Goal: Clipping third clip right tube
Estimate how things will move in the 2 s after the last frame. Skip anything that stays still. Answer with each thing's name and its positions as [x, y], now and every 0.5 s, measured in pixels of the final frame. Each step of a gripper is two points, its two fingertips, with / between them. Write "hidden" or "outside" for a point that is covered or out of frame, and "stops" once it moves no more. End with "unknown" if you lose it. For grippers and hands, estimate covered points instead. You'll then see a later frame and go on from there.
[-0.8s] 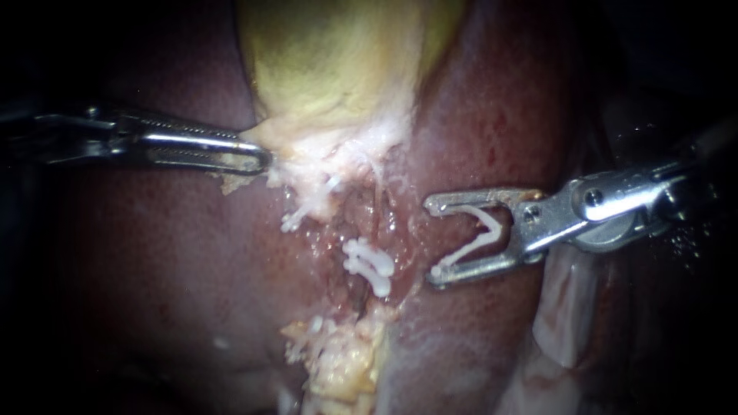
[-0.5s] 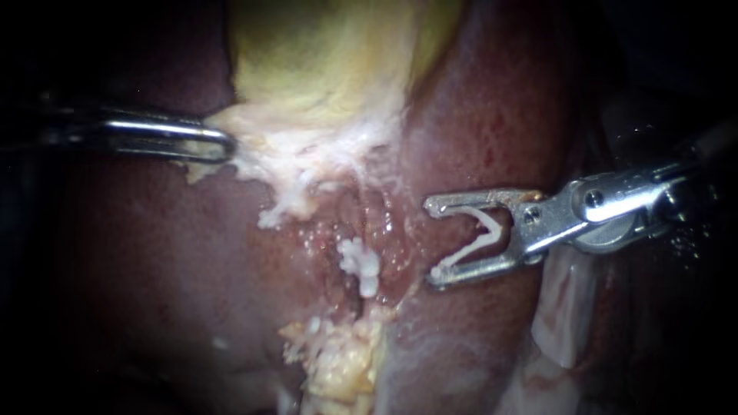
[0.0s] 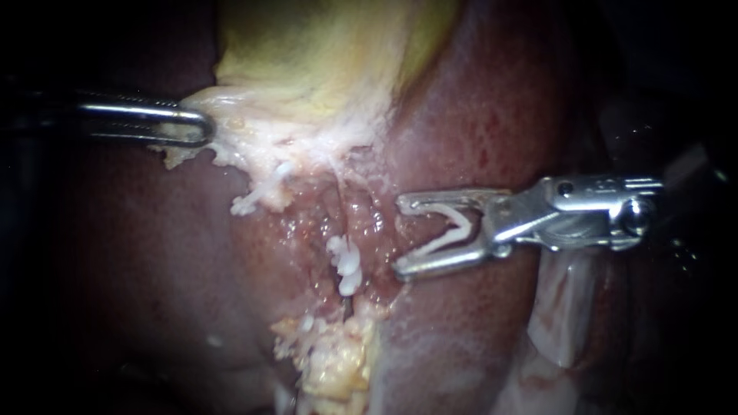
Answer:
white surgical clip: [443, 233] [397, 221] [352, 209] [348, 207] [337, 207]
right gripper: [398, 202]/[393, 270] [355, 194]/[348, 254] [312, 187]/[303, 238] [297, 186]/[301, 237] [286, 196]/[288, 228]

